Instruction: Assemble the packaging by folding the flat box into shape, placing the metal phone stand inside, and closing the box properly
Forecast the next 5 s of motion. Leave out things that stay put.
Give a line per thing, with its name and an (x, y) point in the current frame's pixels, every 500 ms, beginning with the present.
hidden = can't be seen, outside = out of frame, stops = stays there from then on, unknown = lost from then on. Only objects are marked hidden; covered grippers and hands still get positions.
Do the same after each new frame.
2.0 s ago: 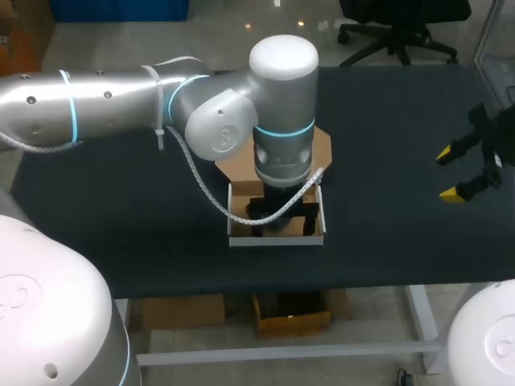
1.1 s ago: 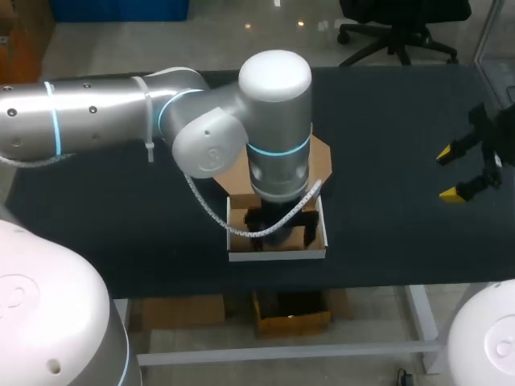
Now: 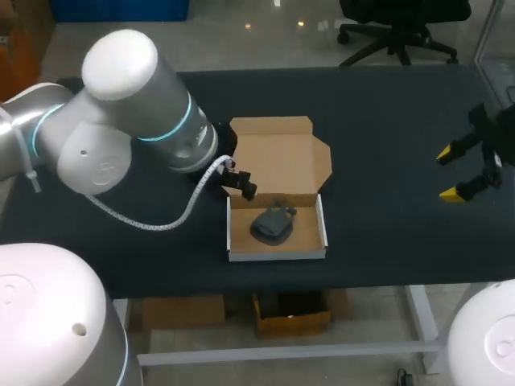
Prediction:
robot's left gripper: (227, 188) (208, 167) (193, 157) (204, 158) (221, 163) (233, 169) (237, 171) (237, 168) stops

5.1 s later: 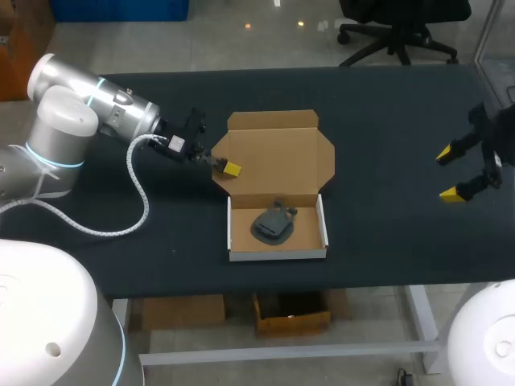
cardboard packaging box: (274, 186) (274, 186) (274, 187) (277, 192) (278, 195) (278, 199) stops
robot's right gripper: (446, 175) (446, 175) (443, 171) (427, 153) (410, 141) (403, 135) (395, 131) (395, 131) (367, 112) (329, 96) (298, 95)

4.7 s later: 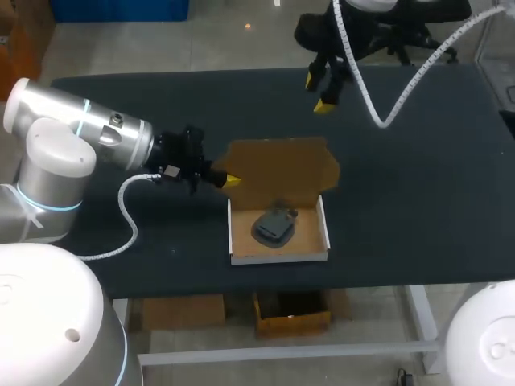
robot's right gripper: (315, 95) (292, 101) (283, 112) (277, 119) (278, 127) (278, 135) (278, 140) (273, 141) (272, 147) (273, 150) (275, 154)

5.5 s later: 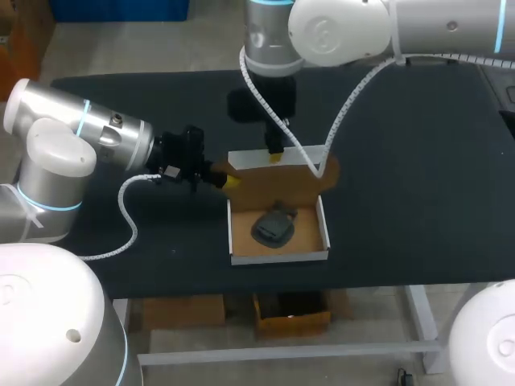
cardboard packaging box: (277, 205) (276, 205) (276, 205) (277, 205) (277, 205) (276, 205) (275, 207) (275, 212) (275, 216) (275, 221) (277, 225)
robot's left gripper: (234, 177) (233, 177) (234, 177) (234, 177) (234, 177) (234, 177) (234, 177) (232, 184) (235, 186) (233, 192) (234, 196)
robot's right gripper: (273, 154) (270, 154) (280, 131) (304, 112) (306, 114) (310, 115) (318, 120) (322, 133) (324, 139) (324, 139) (323, 152)

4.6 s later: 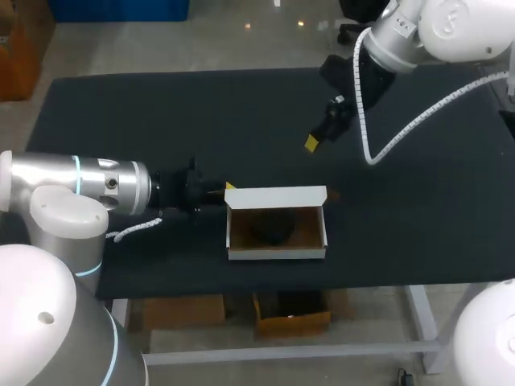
robot's left gripper: (233, 193) (235, 196) (236, 199) (236, 200) (237, 206) (238, 208) (237, 207) (238, 207) (232, 208) (220, 214) (204, 217)
robot's right gripper: (324, 139) (324, 156) (330, 172) (329, 173) (327, 177) (332, 194) (335, 207) (336, 208) (336, 208) (333, 204) (331, 206)

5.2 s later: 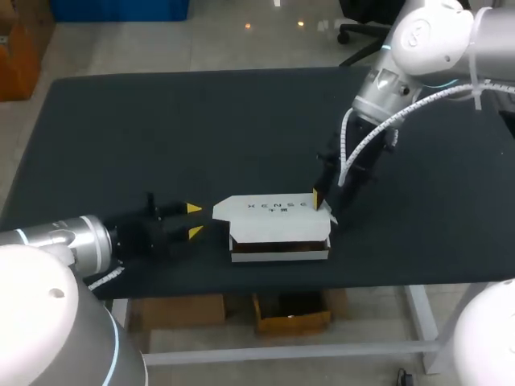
robot's left gripper: (195, 217) (176, 204) (183, 199) (199, 197) (203, 188) (202, 184) (203, 183) (209, 191) (213, 190) (216, 193) (219, 188)

